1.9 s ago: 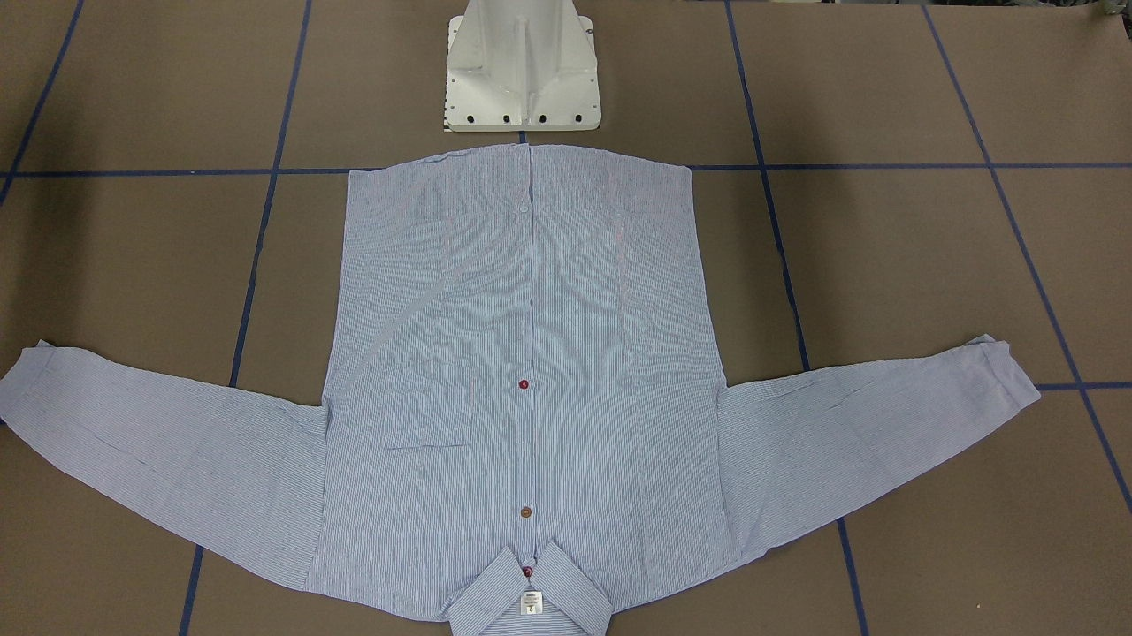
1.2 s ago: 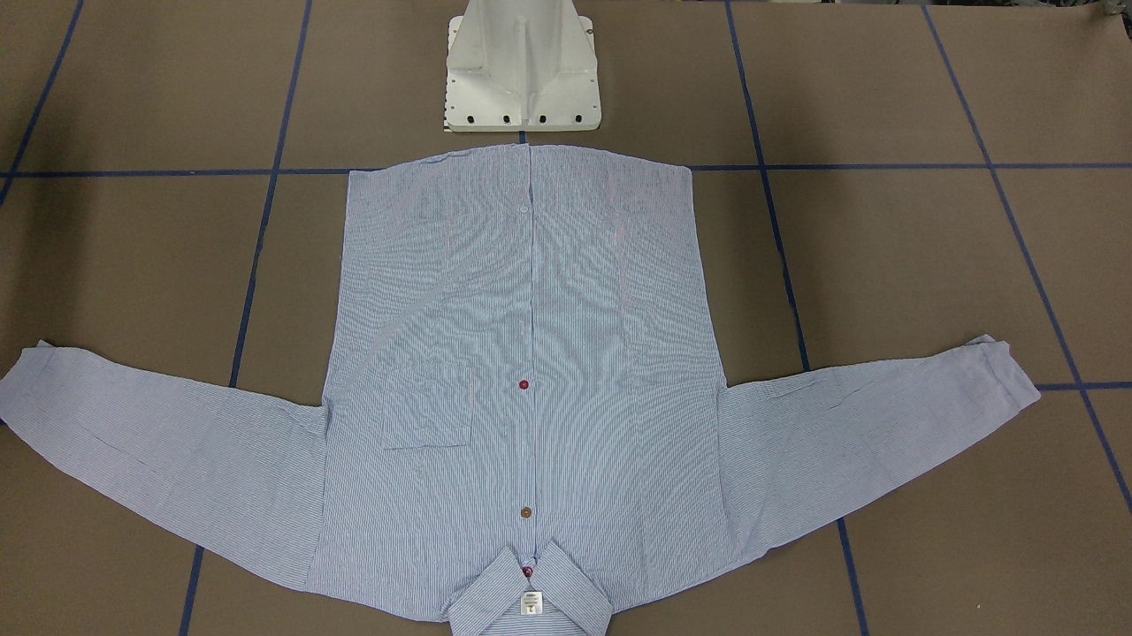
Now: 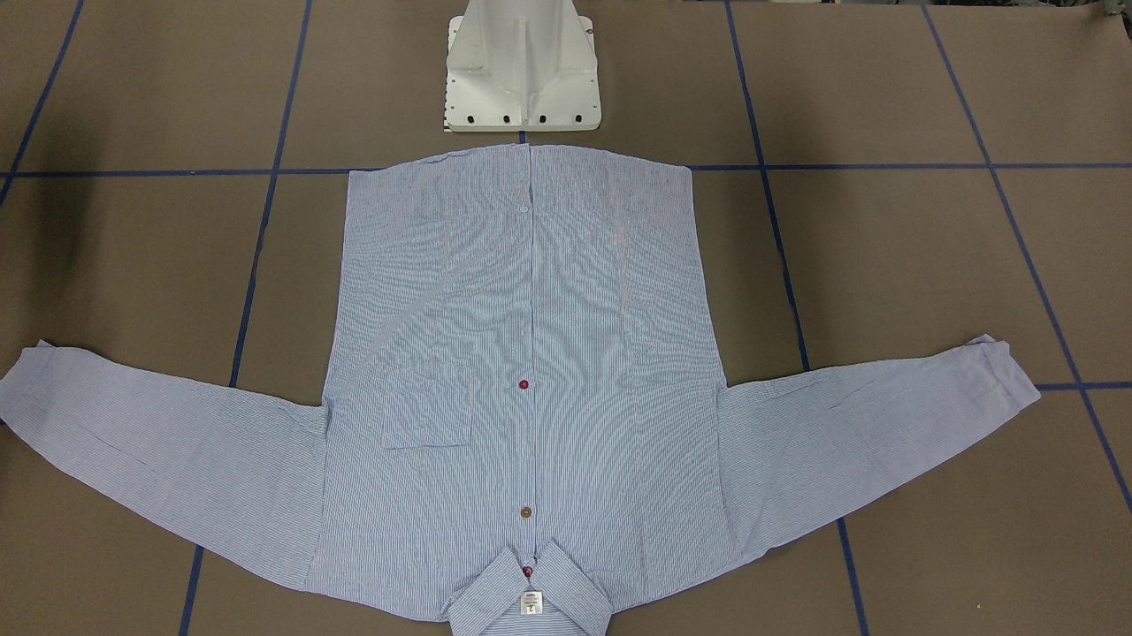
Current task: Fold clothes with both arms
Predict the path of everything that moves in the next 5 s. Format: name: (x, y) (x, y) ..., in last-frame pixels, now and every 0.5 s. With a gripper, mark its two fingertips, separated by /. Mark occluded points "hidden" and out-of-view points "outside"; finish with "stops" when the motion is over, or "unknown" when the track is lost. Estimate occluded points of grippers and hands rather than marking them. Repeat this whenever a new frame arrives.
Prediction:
light blue striped shirt: (520, 399) (520, 399) (520, 399) (520, 399) (521, 399) (523, 399) (530, 400) (555, 401) (562, 399) (570, 398) (574, 397)
robot's right gripper: outside outside (47, 362)/outside (56, 362)/(14, 345) (51, 361)/(32, 352) (51, 360)/(50, 359) (101, 382)/(100, 382) (333, 398)/(332, 397) (487, 406)/(486, 406) (556, 408)/(555, 407) (581, 404)/(580, 404)

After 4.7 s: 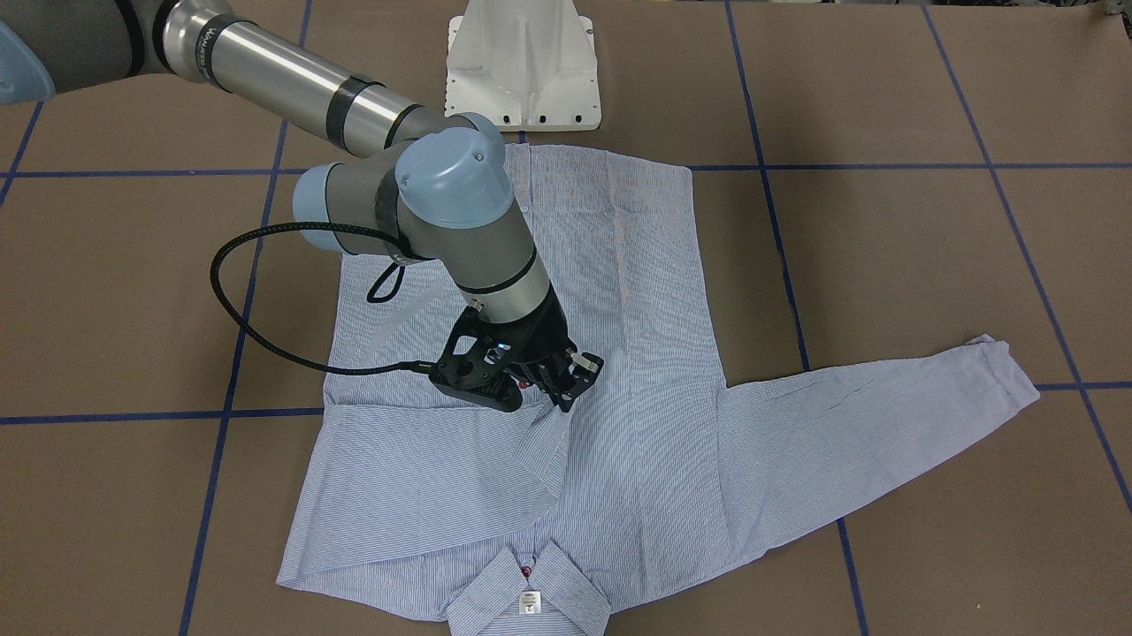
robot's left gripper: outside outside outside outside/(1097, 181) outside/(1079, 189) (1115, 289)/(1054, 272) (1087, 336)/(1039, 332) (1058, 346)/(1026, 346) (1019, 353)/(991, 357) (1011, 351)/(988, 355) (1003, 349)/(982, 353)
robot's right gripper: (567, 407)/(566, 406) (586, 403)/(585, 402) (599, 404)/(596, 403) (654, 401)/(600, 390) (634, 393)/(568, 378) (531, 389)/(472, 373) (424, 391)/(371, 371) (383, 385)/(334, 365) (371, 366)/(322, 348) stops

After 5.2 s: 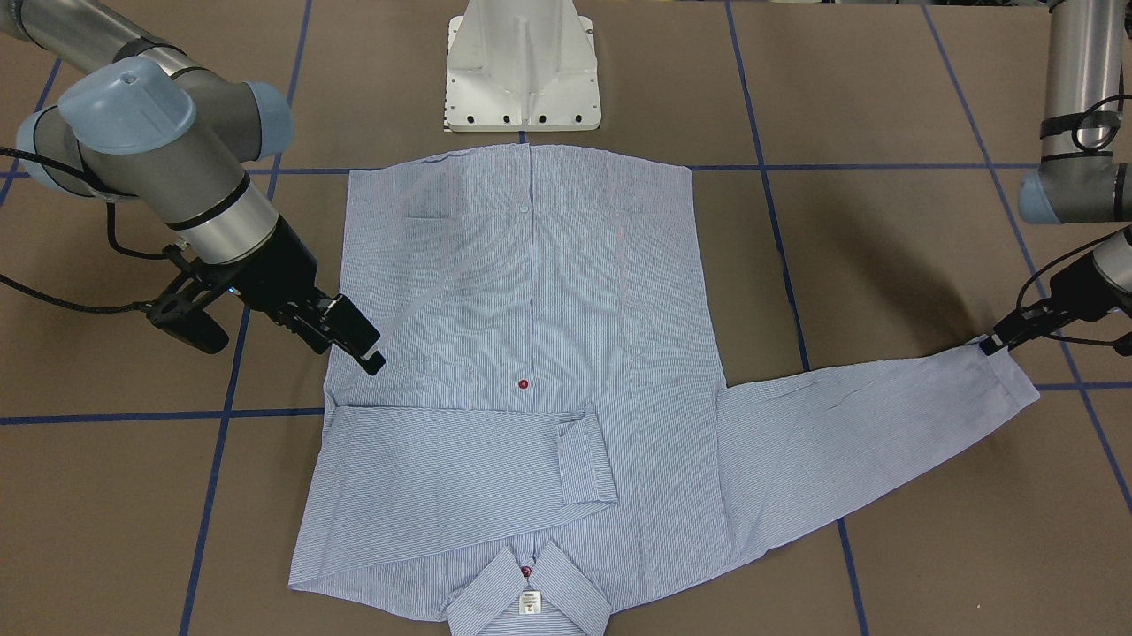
light blue striped shirt: (577, 397) (575, 397) (562, 396) (542, 393) (531, 391) (524, 389) stops
robot's left gripper: (1000, 349)/(981, 352) (984, 352)/(983, 352) (912, 376)/(911, 376) (732, 385)/(732, 385) (572, 375)/(571, 375) (464, 369)/(464, 369) (432, 354)/(431, 354) (412, 348)/(361, 344) (435, 347)/(370, 343) (517, 315)/(455, 307) (614, 262)/(558, 247)
robot's right gripper: (378, 370)/(329, 351) (378, 370)/(329, 351) (373, 369)/(325, 351) (347, 377)/(300, 356) (260, 398)/(219, 371) (230, 411)/(188, 384) (222, 417)/(179, 391) (216, 418)/(174, 391) (216, 414)/(174, 387) (257, 362)/(215, 339) (337, 273)/(301, 251)

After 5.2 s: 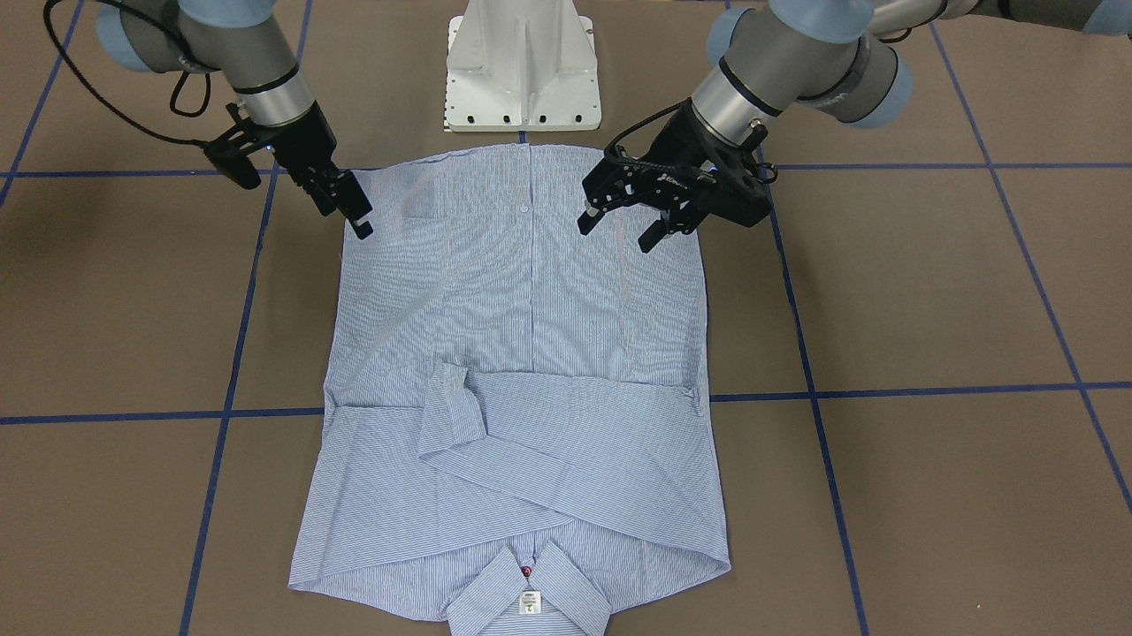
robot's left gripper: (638, 249)/(582, 231) (662, 236)/(605, 216) (664, 237)/(608, 217) (672, 239)/(616, 221) (675, 240)/(619, 223) (687, 234)/(633, 220) (722, 199)/(683, 195) (724, 181)/(682, 184) (706, 172)/(671, 180) (693, 167)/(667, 173) (690, 166)/(667, 172)
robot's right gripper: (366, 237)/(332, 215) (385, 196)/(355, 172) (375, 193)/(350, 169) (367, 190)/(342, 165) (363, 184)/(352, 173) (365, 172)/(364, 172) (366, 165)/(366, 164) (359, 168)/(359, 168) stops

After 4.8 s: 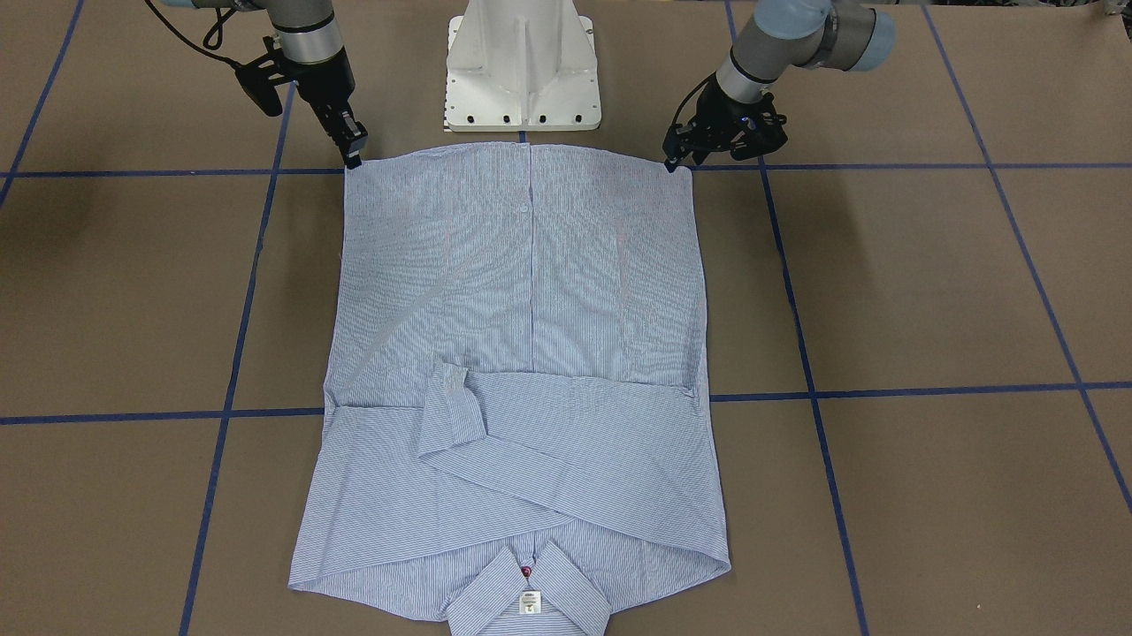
light blue striped shirt: (518, 385) (518, 385) (518, 385) (518, 384) (516, 380) (514, 376) (513, 377) (515, 397) (516, 417) (515, 431) (514, 445)
robot's left gripper: (691, 166)/(666, 172) (691, 168)/(668, 173) (692, 172)/(670, 177) (684, 176)/(677, 178) (675, 170)/(675, 170) (660, 135)/(660, 135) (673, 148)/(672, 148) (690, 190)/(690, 190) (712, 229)/(712, 229) (722, 246)/(722, 246) (732, 300)/(732, 301)
robot's right gripper: (355, 169)/(354, 169) (354, 169)/(353, 169) (353, 169)/(352, 169) (351, 170)/(351, 169) (349, 170)/(349, 169) (337, 167)/(337, 166) (328, 185)/(327, 185) (311, 224)/(310, 223) (288, 266)/(288, 266) (275, 294)/(274, 294) (261, 332)/(261, 331)

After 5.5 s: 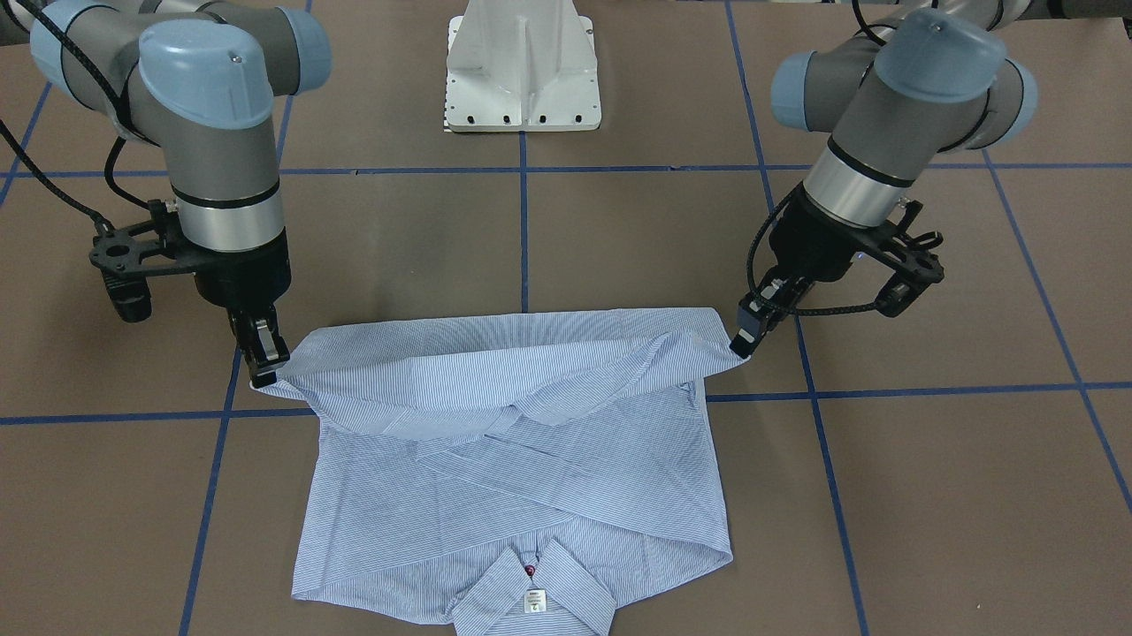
robot's left gripper: (739, 355)/(739, 355) (751, 443)/(751, 443) (746, 496)/(746, 496) (748, 524)/(747, 525) (772, 536)/(761, 547) (796, 531)/(779, 548) (803, 486)/(788, 501) (806, 484)/(790, 498) (812, 481)/(796, 495) stops
robot's right gripper: (265, 385)/(265, 384) (277, 469)/(277, 468) (280, 530)/(279, 529) (288, 540)/(288, 539) (294, 553)/(286, 537) (301, 552)/(281, 511) (318, 431)/(298, 395) (329, 380)/(309, 348) (335, 381)/(315, 351) (327, 373)/(324, 369) (337, 352)/(336, 351)

